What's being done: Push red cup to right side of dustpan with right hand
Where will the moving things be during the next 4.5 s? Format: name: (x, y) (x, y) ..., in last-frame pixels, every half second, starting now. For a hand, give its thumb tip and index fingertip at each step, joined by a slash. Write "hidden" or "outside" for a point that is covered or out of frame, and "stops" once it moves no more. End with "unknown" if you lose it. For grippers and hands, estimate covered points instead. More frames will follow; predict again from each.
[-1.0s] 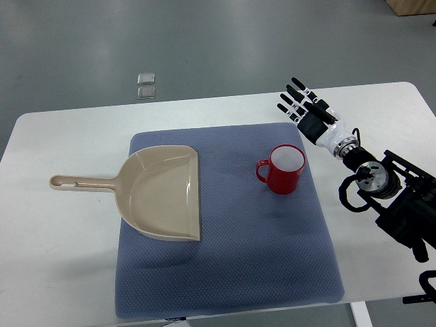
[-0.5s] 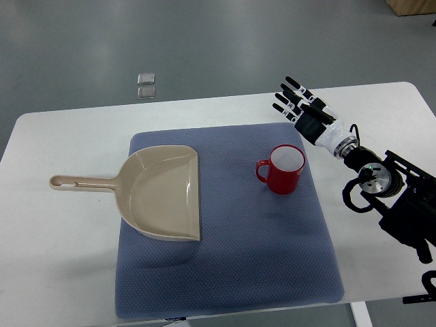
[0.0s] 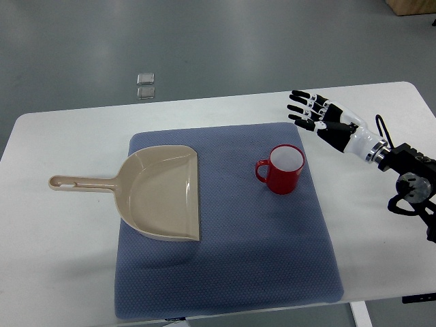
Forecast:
red cup: (283, 170) (283, 170) (283, 170) (283, 170) (276, 171) (256, 176) (237, 181) (226, 185) (218, 190) (221, 191)
right robot hand: (315, 125)/(293, 92) (305, 151)/(298, 113) (298, 169)/(290, 131) (290, 177)/(284, 140) (272, 181)/(267, 144) (249, 185)/(244, 147) (225, 189)/(221, 150) (214, 196)/(209, 155) (204, 200)/(199, 158) (203, 191)/(198, 148)

